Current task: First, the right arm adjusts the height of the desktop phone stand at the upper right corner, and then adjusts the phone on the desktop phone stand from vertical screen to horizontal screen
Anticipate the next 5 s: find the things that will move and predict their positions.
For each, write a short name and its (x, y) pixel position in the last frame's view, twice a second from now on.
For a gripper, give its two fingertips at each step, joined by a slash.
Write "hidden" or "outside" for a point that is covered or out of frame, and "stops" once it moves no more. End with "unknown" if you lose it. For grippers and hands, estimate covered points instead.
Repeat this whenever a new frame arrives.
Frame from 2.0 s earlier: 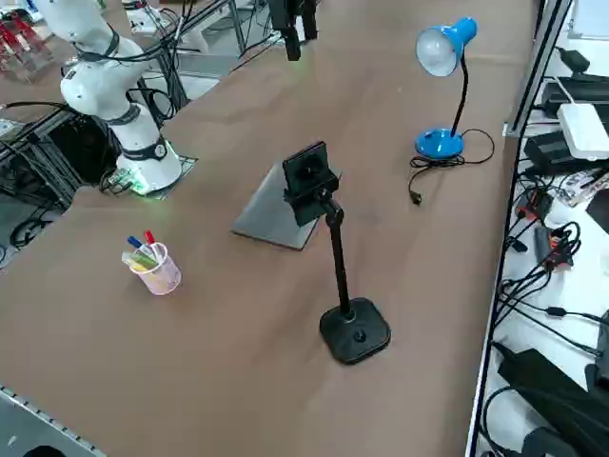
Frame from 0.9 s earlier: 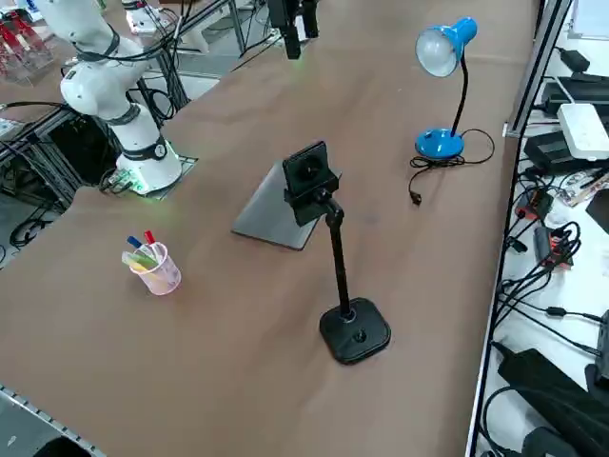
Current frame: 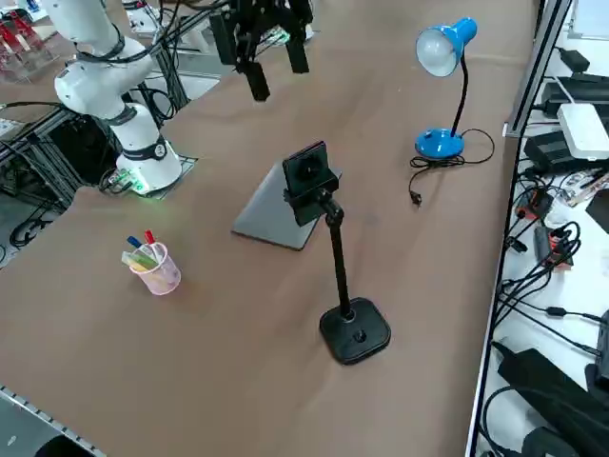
black smartphone: (308, 184) (308, 184) (308, 184) (308, 184) (308, 184) (308, 184) (307, 186) (307, 188) (308, 188) (310, 195) (311, 203)
gripper: (262, 100)/(303, 74) (288, 138)/(333, 108) (311, 187)/(350, 160) (321, 214)/(349, 194) (322, 225)/(349, 207) (321, 227)/(346, 212) (326, 228)/(340, 219) (326, 228)/(340, 219) (328, 228)/(342, 220) (332, 235)/(346, 226) (333, 243)/(346, 235)

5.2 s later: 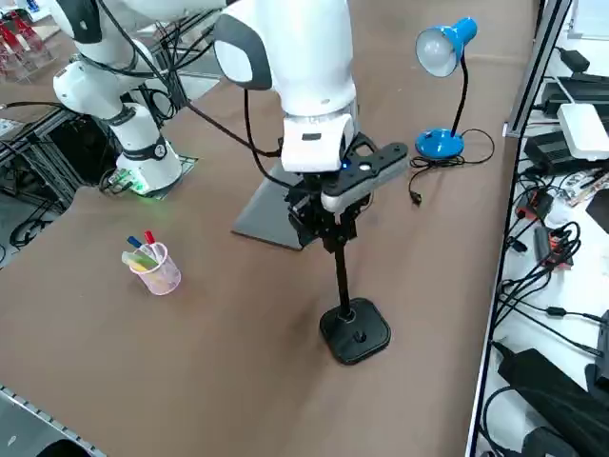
black smartphone: (312, 208) (314, 218) (316, 227) (316, 230) stops
gripper: (333, 248)/(346, 240) (335, 258)/(348, 250) (335, 266)/(348, 258) (335, 271)/(347, 264) (334, 275)/(348, 266) (318, 293)/(355, 270) (313, 289)/(353, 265) (313, 257)/(351, 230) (333, 224)/(357, 193) (373, 187)/(376, 169) (371, 206)/(359, 192)

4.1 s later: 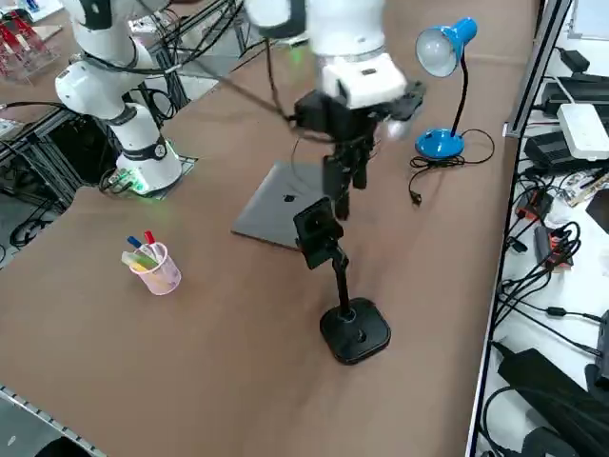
gripper: (342, 217)/(360, 188) (374, 188)/(374, 171) (370, 214)/(353, 201) (369, 229)/(341, 219) (364, 244)/(333, 233) (344, 254)/(318, 241) (331, 259)/(308, 244) (324, 266)/(302, 250) (320, 267)/(303, 254) (316, 267)/(305, 258) (316, 265)/(310, 261)

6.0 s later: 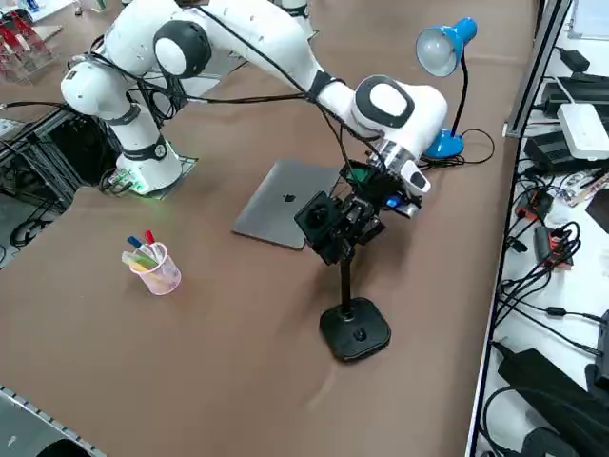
gripper: (330, 259)/(325, 256) (332, 257)/(327, 253) (336, 255)/(331, 250) (338, 250)/(333, 245) (339, 247)/(334, 241) (341, 244)/(336, 238) (340, 241)/(336, 235) (340, 239)/(336, 233) (340, 237)/(336, 230) (340, 234)/(336, 227) (341, 232)/(336, 222)

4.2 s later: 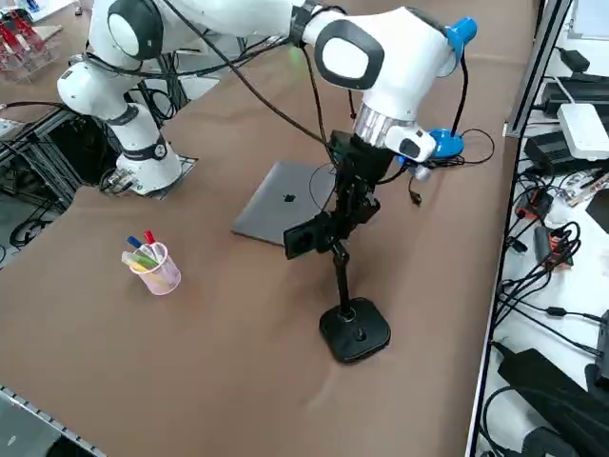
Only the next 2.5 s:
gripper: (340, 235)/(336, 227) (340, 234)/(336, 226) (345, 230)/(336, 212) (354, 219)/(340, 192) (363, 165)/(361, 140) (360, 103)/(367, 78)

